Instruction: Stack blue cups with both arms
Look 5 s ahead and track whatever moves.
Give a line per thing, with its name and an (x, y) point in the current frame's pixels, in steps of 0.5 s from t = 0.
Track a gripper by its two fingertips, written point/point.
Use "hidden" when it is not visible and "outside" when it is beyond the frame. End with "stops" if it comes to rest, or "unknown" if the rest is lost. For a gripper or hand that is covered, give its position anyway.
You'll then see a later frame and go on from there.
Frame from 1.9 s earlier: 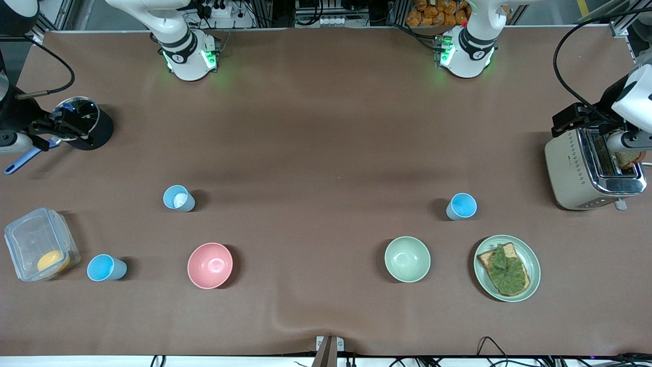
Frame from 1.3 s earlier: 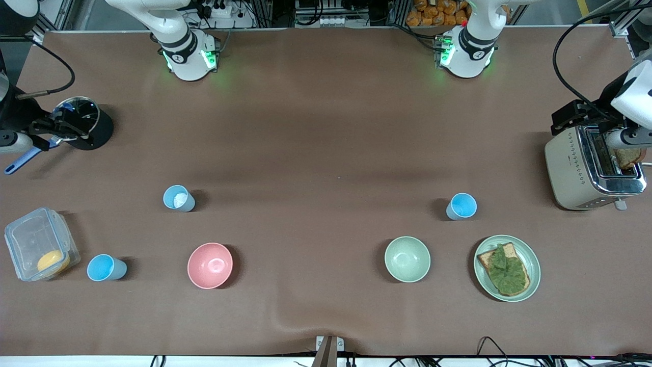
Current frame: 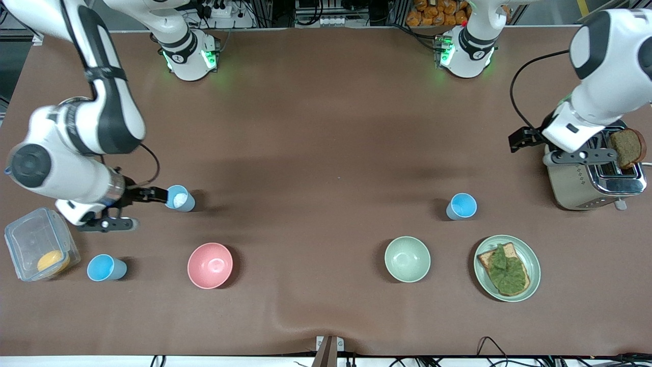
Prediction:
blue cup with white inside: (178, 199) (178, 199) (178, 199) (178, 199) hidden hidden hidden hidden hidden (329, 168) (329, 168)
plain blue cup: (461, 207) (461, 207) (461, 207) (461, 207) (461, 207) (461, 207) (461, 210) (462, 213) (454, 198) (426, 184) (380, 169)
robot's left gripper: (513, 150)/(548, 149) (492, 171)/(524, 170) (487, 198)/(518, 198) (469, 206)/(498, 206) (462, 205)/(489, 206) (462, 213)/(479, 212) (469, 213)/(470, 213) (471, 216)/(473, 216) (469, 200)/(470, 200) (435, 183)/(436, 183) (388, 169)/(389, 169)
robot's right gripper: (133, 201)/(164, 200) (169, 201)/(198, 203) (178, 199)/(200, 200) (189, 201)/(191, 201) (215, 195)/(216, 195) (285, 171)/(286, 171) (321, 174)/(322, 174) (336, 171)/(336, 171) (324, 168)/(341, 173) (269, 175)/(301, 181) (170, 199)/(204, 200)

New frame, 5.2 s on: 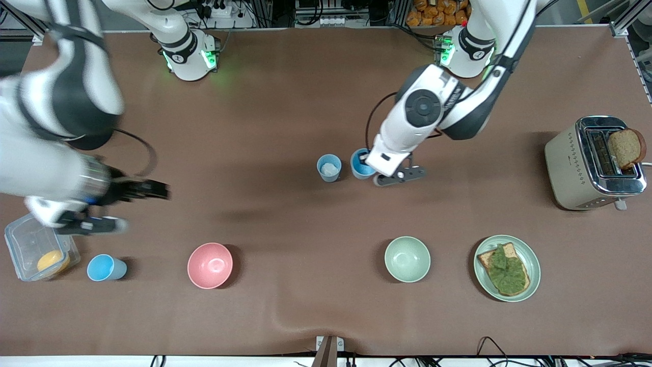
plain blue cup: (364, 164) (342, 159) (334, 158) (331, 159) (330, 161) stops
robot's left gripper: (373, 164)/(374, 164) (352, 160)/(353, 160) (344, 158)/(345, 158) (340, 158)/(342, 158) (339, 160)/(340, 160) (333, 163)/(345, 161) (327, 176)/(355, 170) (378, 197)/(409, 188) (448, 195)/(483, 187) (503, 164)/(543, 160) (539, 138)/(581, 135)
robot's right gripper: (133, 197)/(167, 195) (80, 174)/(118, 170) (81, 160)/(117, 155) (66, 153)/(105, 148) stops

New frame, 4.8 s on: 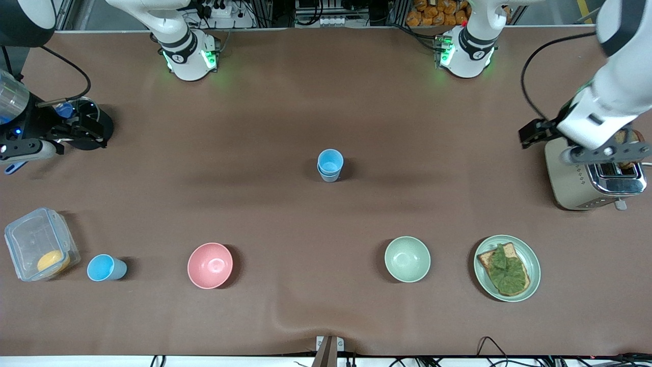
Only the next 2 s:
robot's left gripper: (525, 146)/(566, 142) (549, 128)/(593, 127) (560, 123)/(606, 121) (566, 125)/(612, 123) (565, 126)/(610, 123)

